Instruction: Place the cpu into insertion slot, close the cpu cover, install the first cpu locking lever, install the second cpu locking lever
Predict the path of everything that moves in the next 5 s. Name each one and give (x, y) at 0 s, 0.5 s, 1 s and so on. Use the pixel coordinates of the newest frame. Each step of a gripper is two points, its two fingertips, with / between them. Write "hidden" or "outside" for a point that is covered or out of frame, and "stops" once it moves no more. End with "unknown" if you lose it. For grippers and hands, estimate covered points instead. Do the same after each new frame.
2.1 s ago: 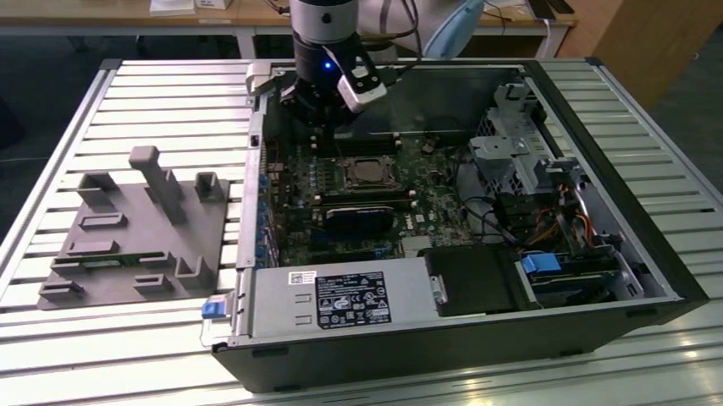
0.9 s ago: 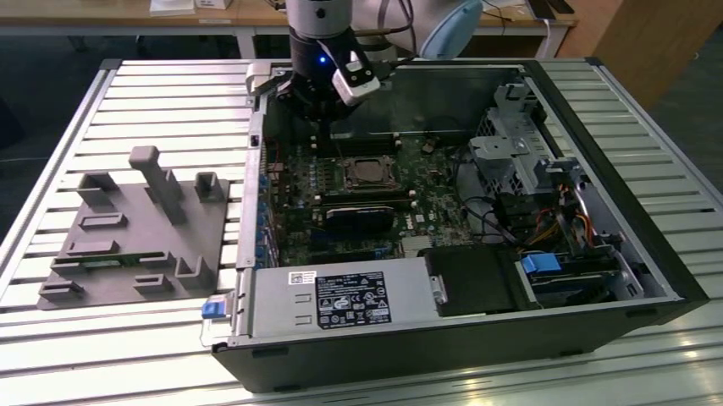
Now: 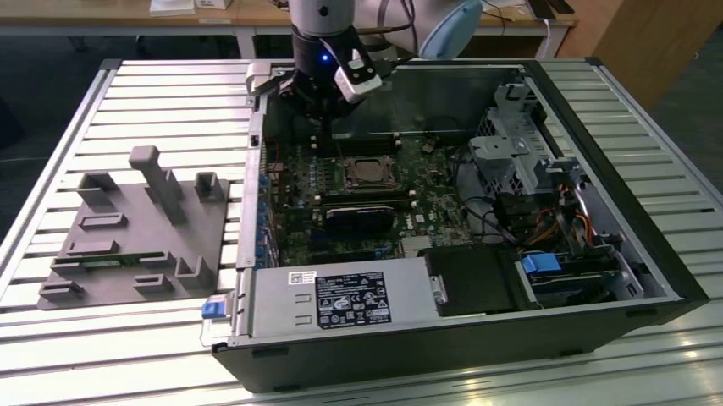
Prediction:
first metal CPU locking lever: (338, 148) (341, 147) (345, 147) (352, 148) (359, 149) stops
gripper: (327, 143)/(327, 143) (332, 143)/(331, 143) (339, 142)/(339, 142) (348, 142)/(347, 142) (349, 142)/(348, 142) (349, 141)/(348, 141) (349, 142)/(349, 142) (353, 143)/(352, 143) stops

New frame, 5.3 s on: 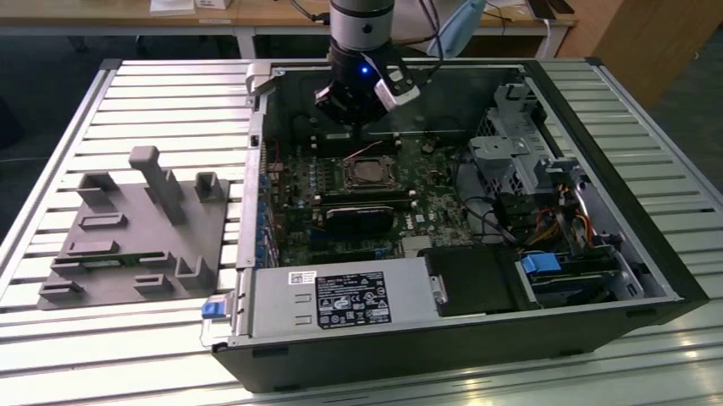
gripper: (356, 146)/(355, 146) (356, 146)/(355, 146) (356, 146)/(356, 146) (359, 147)/(359, 147) (362, 147)/(362, 147) (363, 147)/(363, 147) (365, 148)/(365, 148) (368, 149)/(368, 149) stops

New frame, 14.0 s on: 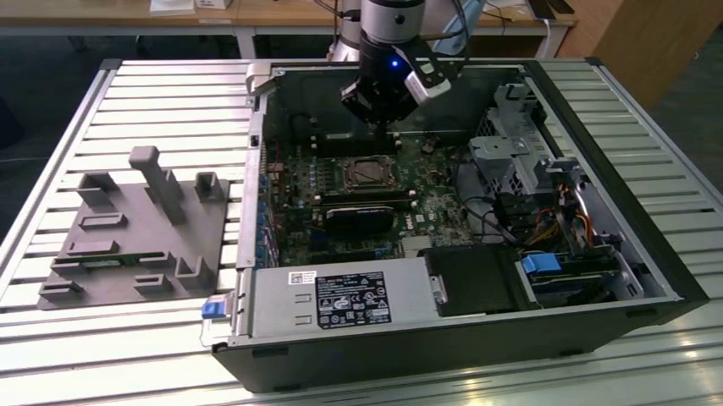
gripper: (379, 146)/(378, 146) (379, 148)/(379, 148) (380, 152)/(379, 152) (381, 157)/(381, 157) (382, 162)/(381, 162) (382, 165)/(382, 165) (383, 168)/(382, 168) (382, 170)/(382, 170) (382, 171)/(382, 171) stops

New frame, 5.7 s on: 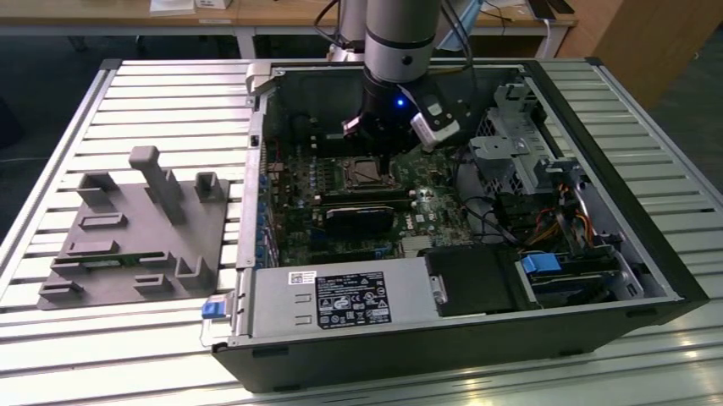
gripper: (382, 177)/(381, 177) (382, 179)/(382, 179) (383, 182)/(382, 182) (382, 182)/(381, 182) (379, 186)/(379, 186) (372, 188)/(372, 188) (368, 190)/(368, 190) (368, 193)/(367, 193) (367, 196)/(366, 196) (365, 195)/(364, 195) (360, 197)/(360, 197)

